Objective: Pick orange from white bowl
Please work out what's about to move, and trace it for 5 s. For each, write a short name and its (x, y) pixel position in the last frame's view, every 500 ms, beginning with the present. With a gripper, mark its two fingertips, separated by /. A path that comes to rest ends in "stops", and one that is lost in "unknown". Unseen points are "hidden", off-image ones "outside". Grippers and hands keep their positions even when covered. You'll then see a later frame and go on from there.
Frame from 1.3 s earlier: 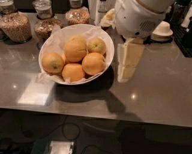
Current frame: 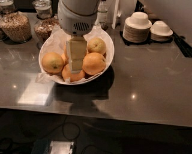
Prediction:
robot gripper with yellow fingers: (75, 72)/(75, 20) (68, 63)/(73, 18) (62, 61)/(73, 19) (58, 63)/(73, 22) (59, 64)/(74, 24) (59, 65)/(76, 26) (60, 69)/(76, 30) (60, 74)/(76, 34) (62, 72)/(76, 36) (63, 70)/(75, 39) (63, 69)/(75, 39)

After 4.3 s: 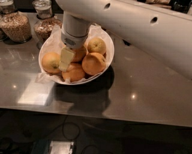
robot gripper with yellow fingers: (63, 70)/(75, 38) (63, 69)/(75, 39) (63, 68)/(75, 40) (63, 68)/(75, 40) (64, 65)/(74, 42) (65, 60)/(72, 43) (65, 59)/(71, 43) (63, 52)/(68, 41) (63, 41)/(66, 36) stops

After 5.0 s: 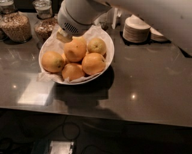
robot gripper with yellow fingers: (62, 41)/(65, 36) (54, 54)/(71, 22) (57, 53)/(70, 25) (63, 48)/(70, 33) (70, 46)/(75, 37) (66, 54)/(80, 29) (65, 57)/(82, 26) (64, 59)/(80, 29) (63, 62)/(79, 31) (64, 61)/(77, 34) (65, 61)/(76, 38)

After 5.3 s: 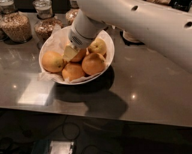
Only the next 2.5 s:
large orange: (75, 51) (76, 49) (74, 43) (70, 34) (64, 32) (80, 39)
robot gripper with yellow fingers: (66, 60)/(76, 40) (67, 59)/(76, 39) (64, 54)/(74, 33) (59, 49)/(70, 24) (52, 48)/(63, 20) (69, 55)/(79, 24)

